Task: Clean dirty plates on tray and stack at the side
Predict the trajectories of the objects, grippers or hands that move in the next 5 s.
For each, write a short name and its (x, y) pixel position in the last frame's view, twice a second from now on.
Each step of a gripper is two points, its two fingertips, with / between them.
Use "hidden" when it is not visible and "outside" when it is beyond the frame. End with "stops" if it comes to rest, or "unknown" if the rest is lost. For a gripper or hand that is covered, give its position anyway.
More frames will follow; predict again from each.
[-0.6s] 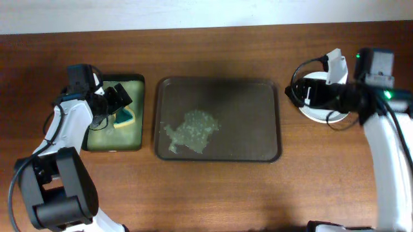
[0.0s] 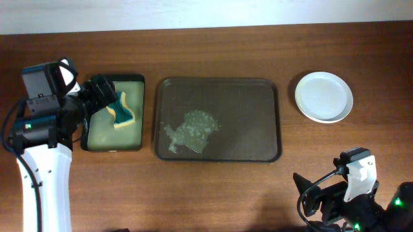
robot's left gripper: (81, 102)/(111, 84) (81, 102)/(111, 84) (82, 102)/(112, 85) (82, 102)/(112, 85) (82, 102)/(112, 85) (98, 137)/(132, 130) (108, 144)/(141, 143) (107, 147)/(141, 146) stops
robot's right gripper: (294, 174)/(331, 160) (283, 170)/(318, 150) (280, 141)/(316, 129) (292, 141)/(328, 138) stops

